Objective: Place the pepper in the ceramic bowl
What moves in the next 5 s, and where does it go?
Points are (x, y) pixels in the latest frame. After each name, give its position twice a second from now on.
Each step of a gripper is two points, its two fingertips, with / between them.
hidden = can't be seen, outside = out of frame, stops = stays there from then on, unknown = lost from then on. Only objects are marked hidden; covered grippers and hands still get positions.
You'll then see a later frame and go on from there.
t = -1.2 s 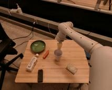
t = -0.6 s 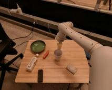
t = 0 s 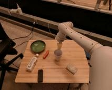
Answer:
robot's right gripper: (59, 50)/(56, 41) (59, 50)/(56, 41) (58, 50)/(56, 41) (55, 49)/(53, 43) (53, 50)/(52, 44) (53, 49)/(51, 43) (52, 50)/(50, 45) (49, 50)/(47, 45) (48, 52)/(46, 47) (48, 54)/(44, 46) (48, 56)/(44, 48)

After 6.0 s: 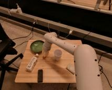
red pepper: (46, 54) (46, 55) (46, 55) (45, 56) (45, 57) (45, 57) (45, 57) (46, 57) stops
robot's right gripper: (45, 57)/(43, 53) (46, 58)/(42, 50) (47, 60)/(44, 52) (48, 62)/(45, 53) (47, 60)/(45, 55) (47, 60)/(45, 56) (47, 60)/(45, 55) (47, 59)/(45, 55) (49, 58)/(47, 54) (47, 54)/(46, 54) (46, 56)/(45, 55)

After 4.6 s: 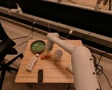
red pepper: (46, 57) (46, 57) (46, 57) (46, 56) (45, 56) (46, 56) (46, 57) (44, 54) (43, 49) (42, 49) (41, 49)
robot's right gripper: (46, 55)/(46, 54) (46, 57)/(45, 54) (47, 60)/(44, 52) (48, 60)/(44, 52) (48, 60)/(44, 53) (48, 61)/(45, 54) (46, 59)/(45, 56) (45, 56)/(45, 55) (44, 51)/(43, 48) (43, 51)/(41, 46) (42, 52)/(40, 47)

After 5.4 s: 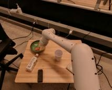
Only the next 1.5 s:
red pepper: (40, 49) (39, 47) (38, 46) (37, 45)
robot's right gripper: (41, 49)/(40, 48) (39, 46)/(39, 45) (39, 48)/(38, 43) (39, 47)/(38, 42)

